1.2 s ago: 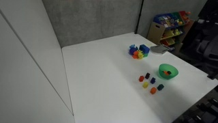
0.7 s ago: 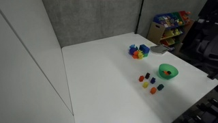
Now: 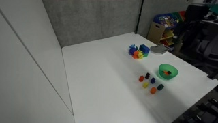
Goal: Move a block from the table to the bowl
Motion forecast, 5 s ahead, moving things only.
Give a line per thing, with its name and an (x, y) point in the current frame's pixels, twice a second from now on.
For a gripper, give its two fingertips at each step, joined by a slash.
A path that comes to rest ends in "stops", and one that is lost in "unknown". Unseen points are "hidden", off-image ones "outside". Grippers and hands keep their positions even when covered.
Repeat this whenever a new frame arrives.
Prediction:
small dark block: (148, 74) (148, 74) (148, 74) (148, 74) (148, 74) (148, 74) (148, 74) (149, 73) (155, 66) (166, 63) (170, 69)
gripper: (184, 41)/(175, 43) (171, 52)/(162, 55) (163, 59)/(155, 63) (160, 64)/(152, 68) (157, 69)/(150, 73) (155, 72)/(148, 76) (152, 74)/(148, 77) (152, 73)/(149, 75) (157, 66)/(155, 67) (170, 61)/(167, 63) (178, 62)/(172, 65)

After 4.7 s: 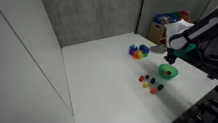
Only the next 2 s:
small dark block: (171, 63) (169, 73) stops
gripper: (174, 62)/(171, 64) (181, 60)/(173, 65) (186, 54)/(176, 58) (188, 42)/(178, 45) (201, 25)/(190, 27)

